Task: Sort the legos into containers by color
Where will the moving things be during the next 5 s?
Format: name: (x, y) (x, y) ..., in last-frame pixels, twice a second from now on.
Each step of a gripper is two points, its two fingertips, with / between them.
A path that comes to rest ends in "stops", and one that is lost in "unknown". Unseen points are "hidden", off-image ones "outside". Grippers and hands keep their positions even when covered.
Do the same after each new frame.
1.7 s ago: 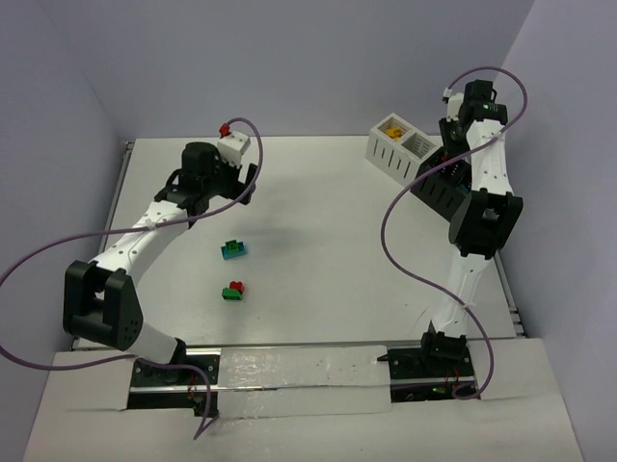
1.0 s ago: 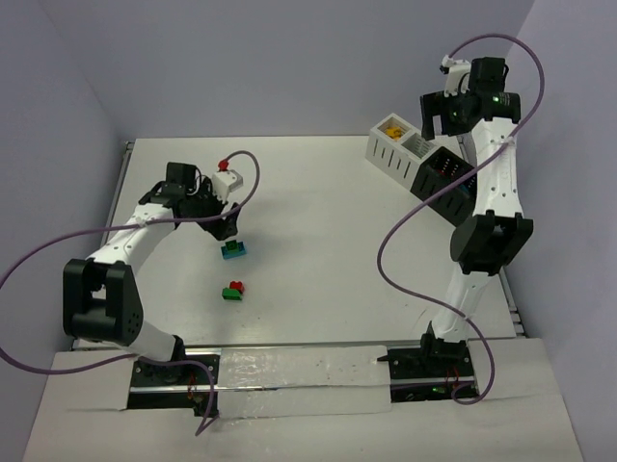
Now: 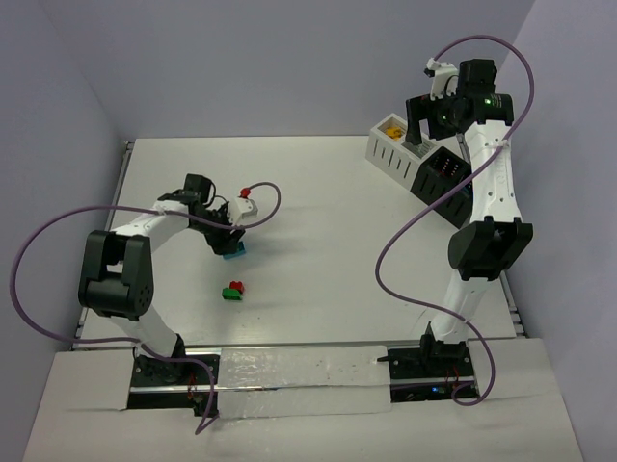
teal lego brick: (234, 251) (263, 218) (286, 193) (298, 194) (300, 196) (301, 198) (302, 199) (352, 202) (463, 179) (480, 172) (474, 180)
green lego brick: (231, 247) (259, 215) (281, 191) (291, 191) (293, 192) (294, 193) (297, 194) (274, 168) (289, 172) stops
robot's left gripper: (230, 238)/(237, 252) (237, 233)/(241, 240) (286, 189)/(289, 199) (291, 187)/(293, 195) (293, 187)/(294, 196) (294, 189)/(294, 197) (297, 190)/(298, 199) (272, 163)/(276, 171) (289, 168)/(294, 175) stops
robot's right gripper: (406, 140)/(437, 131) (387, 149)/(413, 142) (314, 155)/(329, 154) (311, 170)/(318, 155) (305, 205)/(305, 182) (304, 207)/(304, 187) (303, 203)/(303, 193) (346, 208)/(349, 198) (473, 176)/(485, 171) (479, 168)/(491, 166) (467, 172)/(484, 168)

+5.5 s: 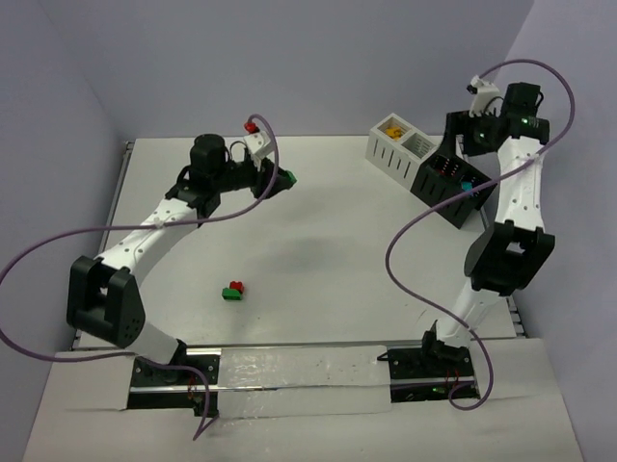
green lego brick: (289, 179) (300, 184) (302, 183) hidden hidden hidden hidden hidden hidden hidden hidden
robot's left gripper: (288, 175)/(293, 183) (302, 180)/(306, 192) (304, 181)/(308, 193) (305, 182)/(309, 194) (273, 159)/(293, 184) (232, 164)/(258, 175) (225, 185)/(248, 201) (229, 257)/(235, 283) (225, 280)/(229, 307) (227, 278)/(231, 302) (229, 283)/(231, 295)
robot's right gripper: (437, 151)/(463, 147) (321, 173)/(335, 164) (299, 192)/(312, 182) (301, 188)/(305, 185) (390, 134)/(397, 133) (411, 136)/(419, 135) (404, 139)/(428, 136) (397, 129)/(426, 122) (379, 138)/(409, 128) stops

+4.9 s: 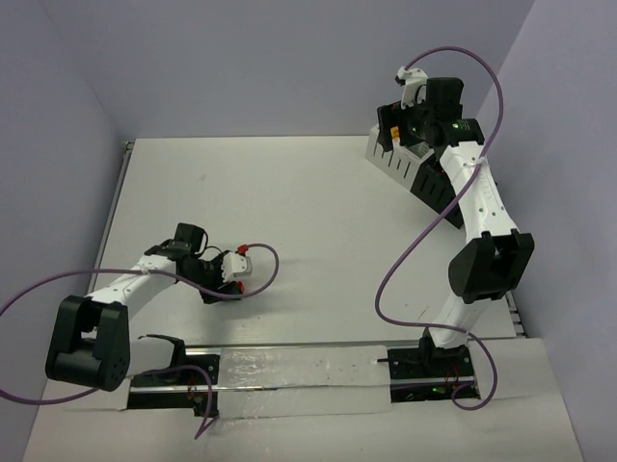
rounded green lego brick: hidden hidden (261, 243) (276, 239) (277, 238) (279, 237) (284, 236) (293, 236) (298, 228) (300, 208) (300, 195)
red lego piece: (238, 287) (251, 260) (263, 234) (279, 230) (279, 229) (282, 227) (308, 203) (412, 160) (453, 158) (449, 167) (441, 167)
robot's left gripper: (229, 281)/(231, 299) (230, 279)/(231, 286) (254, 237)/(254, 245) (271, 230)/(271, 237) (272, 227)/(271, 235) (275, 228)/(274, 235) (279, 231)/(277, 238) (287, 236)/(285, 243) (294, 224)/(293, 232) (295, 205)/(296, 213) (292, 190)/(295, 198)
robot's right gripper: (379, 140)/(408, 129) (358, 164)/(384, 155) (302, 197)/(319, 189) (286, 219)/(299, 207) (278, 231)/(290, 218) (277, 230)/(281, 225) (294, 193)/(300, 188) (430, 136)/(440, 134) (447, 155)/(458, 154) (447, 159)/(458, 158) (430, 163)/(455, 160)

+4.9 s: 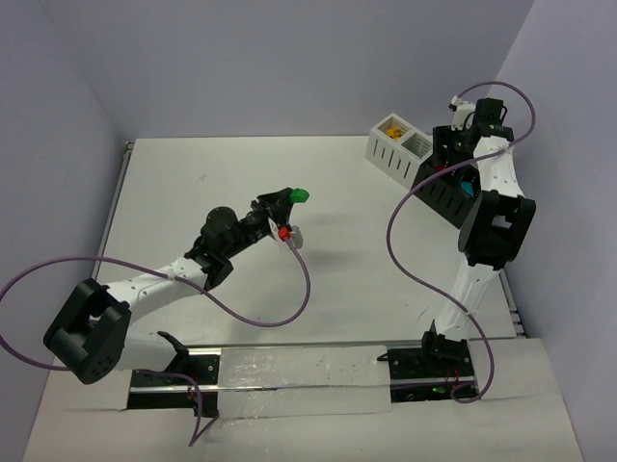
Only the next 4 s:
rounded green lego brick: (300, 195) (301, 193) (301, 196) (302, 197) (301, 199) (304, 194) (341, 180) (380, 165) (419, 150)
robot's left gripper: (292, 191)/(295, 198) (292, 188)/(295, 195) (296, 190)/(299, 196) (299, 193)/(301, 199) (299, 194)/(302, 201) (295, 186)/(304, 212) (265, 156)/(286, 185) (253, 164)/(278, 185) (229, 160)/(257, 172)
robot's right gripper: (431, 163)/(456, 161) (377, 141)/(398, 134) (305, 191)/(316, 169) (300, 202)/(312, 179) (299, 208)/(307, 190) (311, 197)/(316, 188) (411, 132)/(421, 128) (417, 143)/(427, 139) (402, 140)/(427, 132)

